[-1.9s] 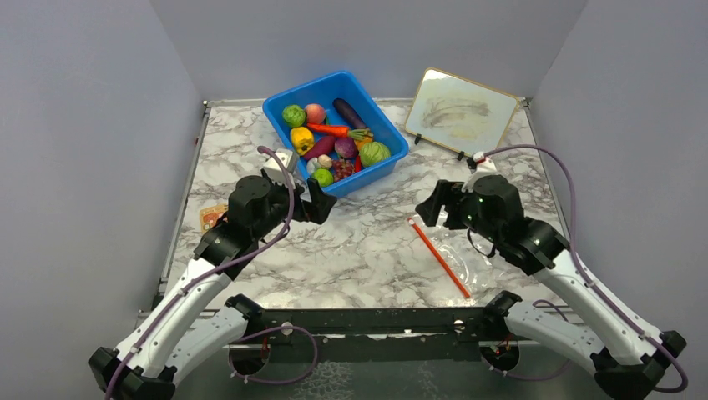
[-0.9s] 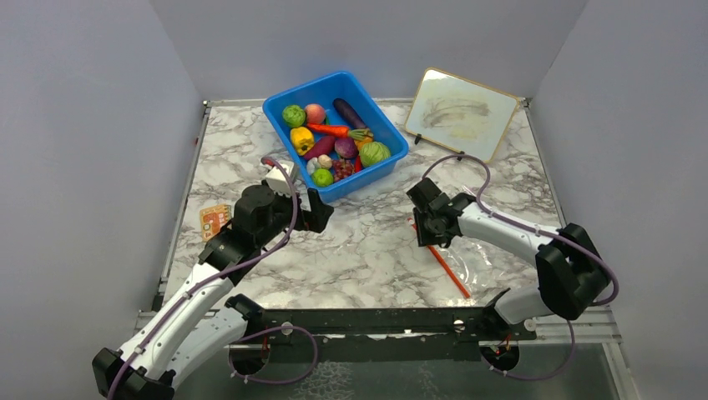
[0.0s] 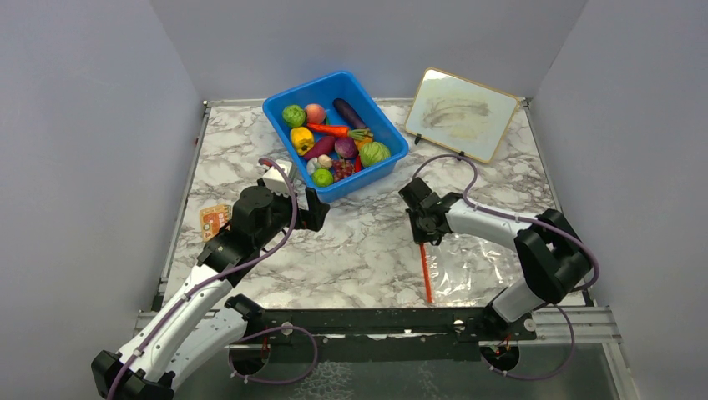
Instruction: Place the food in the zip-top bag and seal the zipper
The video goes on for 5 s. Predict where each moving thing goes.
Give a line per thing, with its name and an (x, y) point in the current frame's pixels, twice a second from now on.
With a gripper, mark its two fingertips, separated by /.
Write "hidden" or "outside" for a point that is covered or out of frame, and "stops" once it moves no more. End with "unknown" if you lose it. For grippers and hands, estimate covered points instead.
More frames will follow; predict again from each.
clear zip-top bag with orange zipper: (468, 259) (462, 258) (459, 257) (459, 257) (460, 257) (455, 256) (446, 254) stops
robot's left gripper: (297, 197)/(328, 205) (297, 196)/(328, 205) (296, 196)/(327, 204) (296, 196)/(327, 204) (295, 196)/(326, 203) (296, 196)/(327, 204) (316, 207)/(336, 209) (368, 237)/(378, 235) (387, 234)/(397, 230) stops
robot's right gripper: (420, 241)/(421, 240) (411, 236)/(417, 236) (413, 246)/(422, 245) (409, 249)/(420, 247) (413, 247)/(414, 246) (408, 241)/(409, 241) (404, 235)/(405, 235) (403, 239)/(403, 239) stops

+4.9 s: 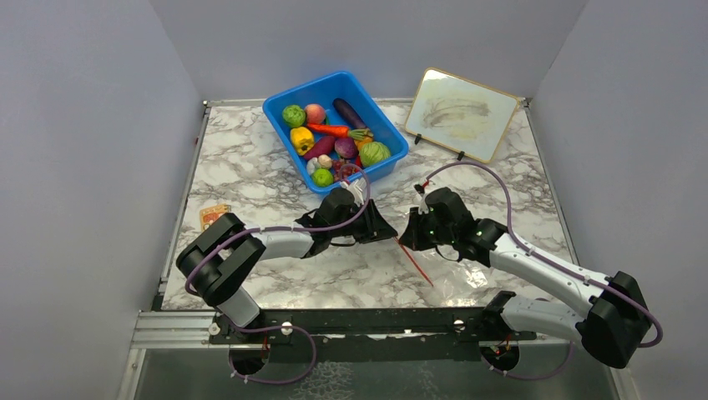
clear zip-top bag with orange zipper: (442, 252) (438, 256) (431, 261) (428, 263) (428, 263) (429, 262) (427, 262) (424, 263) (419, 265) stops
robot's left gripper: (392, 235)/(397, 233) (390, 237)/(396, 235) (385, 239)/(393, 236) (346, 216)/(363, 215) (308, 200)/(328, 201) (304, 206)/(325, 206) (316, 215)/(334, 216) (340, 235)/(354, 235) (355, 236)/(367, 236) (358, 239)/(367, 239) (361, 239)/(366, 239)
robot's right gripper: (400, 241)/(401, 241) (401, 240)/(401, 240) (399, 244)/(403, 243) (390, 257)/(402, 255) (373, 253)/(388, 249) (376, 245)/(380, 244) (380, 245)/(381, 245) (379, 241)/(380, 240) (373, 245)/(374, 245) stops

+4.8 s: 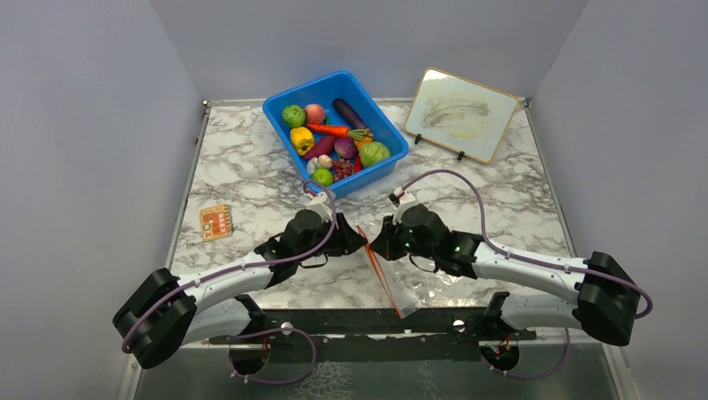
clear zip-top bag with orange zipper: (417, 266) (419, 264) (420, 267) (420, 271) (420, 271) (418, 273) (409, 278) stops
robot's left gripper: (359, 240)/(367, 240) (362, 240)/(367, 240) (361, 242)/(367, 242) (350, 240)/(361, 240) (344, 240)/(355, 239) (344, 262)/(357, 260) stops
robot's right gripper: (370, 246)/(371, 246) (370, 246)/(370, 246) (371, 244)/(372, 244) (378, 266)/(386, 264) (378, 284)/(393, 278) (364, 292)/(378, 287) (361, 289)/(368, 287) (358, 290)/(365, 287) (355, 287)/(360, 285) (361, 283)/(363, 283) (361, 286)/(372, 281)

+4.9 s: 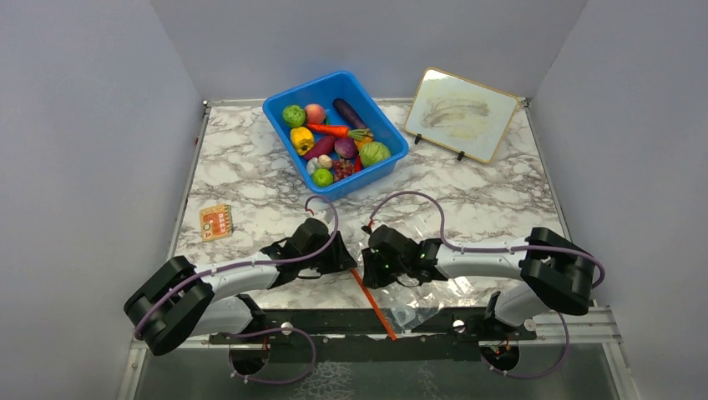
clear zip-top bag with orange zipper: (413, 276) (413, 278) (409, 278) (406, 272) (397, 264) (394, 263) (392, 263) (390, 262) (387, 262) (379, 257) (378, 255)
robot's left gripper: (347, 266)/(357, 264) (330, 240)/(343, 238) (293, 227)/(306, 223) (310, 239)/(320, 237) (342, 256)/(353, 254) (343, 249)/(351, 249) (343, 256)/(351, 255) (346, 253)/(355, 252) (350, 248)/(351, 248) (350, 243)/(350, 243) (351, 242)/(351, 242)
robot's right gripper: (363, 284)/(368, 282) (349, 276)/(365, 269) (341, 256)/(348, 252) (348, 248)/(349, 247) (336, 228)/(337, 228) (339, 226)/(340, 226) (339, 225)/(340, 225) (338, 225)/(339, 224) (335, 226)/(339, 225) (347, 245)/(359, 240) (349, 260)/(361, 254)

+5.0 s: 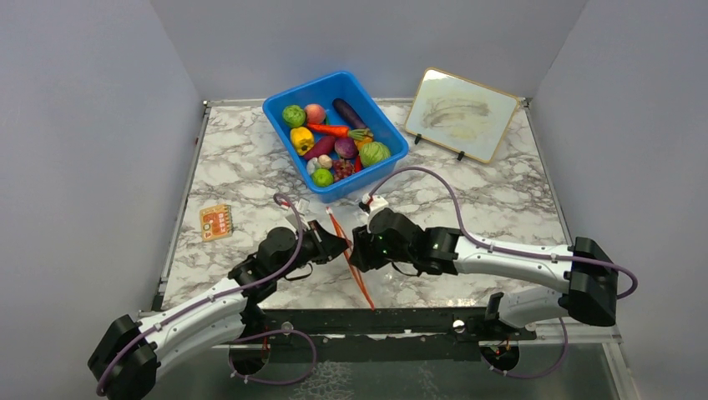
clear zip-top bag with orange zipper: (378, 255) (374, 233) (377, 216) (380, 203) (378, 194) (373, 189) (367, 196) (365, 193) (364, 190) stops
robot's left gripper: (351, 241)/(351, 241) (355, 222)/(355, 222) (353, 220)/(353, 220) (356, 216)/(372, 218) (366, 212)/(379, 212) (340, 188)/(340, 188) (351, 199)/(351, 199) (354, 201)/(354, 201) (356, 191)/(356, 191) (360, 188)/(360, 188) (362, 195)/(362, 195)
robot's right gripper: (351, 259)/(361, 254) (379, 227)/(380, 227) (420, 212)/(421, 212) (396, 209)/(397, 209) (382, 201)/(383, 200) (414, 197)/(415, 197) (378, 218)/(391, 216) (363, 204)/(365, 203) (362, 190)/(363, 190) (375, 187)/(375, 187) (349, 174)/(349, 174)

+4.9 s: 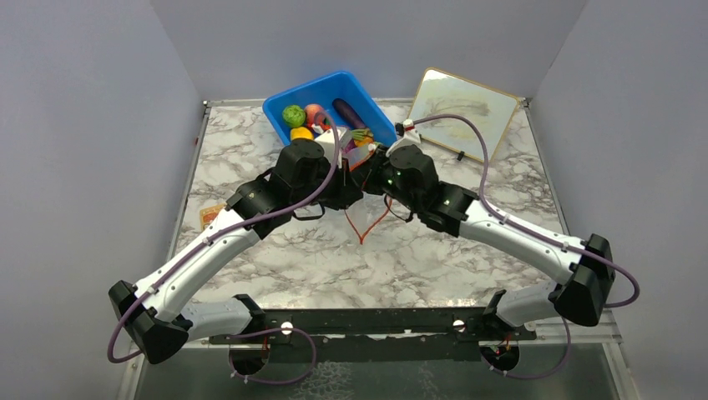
clear zip-top bag with orange zipper: (364, 188) (362, 184) (362, 184) (365, 191) (366, 196) (372, 187) (373, 190) (391, 200) (405, 207) (415, 213) (422, 215)
robot's left gripper: (363, 194)/(363, 194) (348, 190)/(348, 190) (339, 187)/(339, 187) (347, 191)/(348, 191) (351, 189)/(351, 189) (346, 191)/(346, 191) (332, 196)/(343, 196) (346, 196)/(362, 199) (361, 193)/(374, 197) (348, 167)/(364, 174) (325, 130)/(343, 136)
robot's right gripper: (348, 172)/(349, 172) (366, 188)/(367, 188) (383, 182)/(384, 182) (364, 187)/(372, 186) (388, 195)/(401, 194) (404, 195)/(405, 195) (410, 190)/(410, 190) (409, 196)/(410, 196) (429, 191)/(430, 191) (426, 205)/(427, 205) (421, 204)/(422, 203)

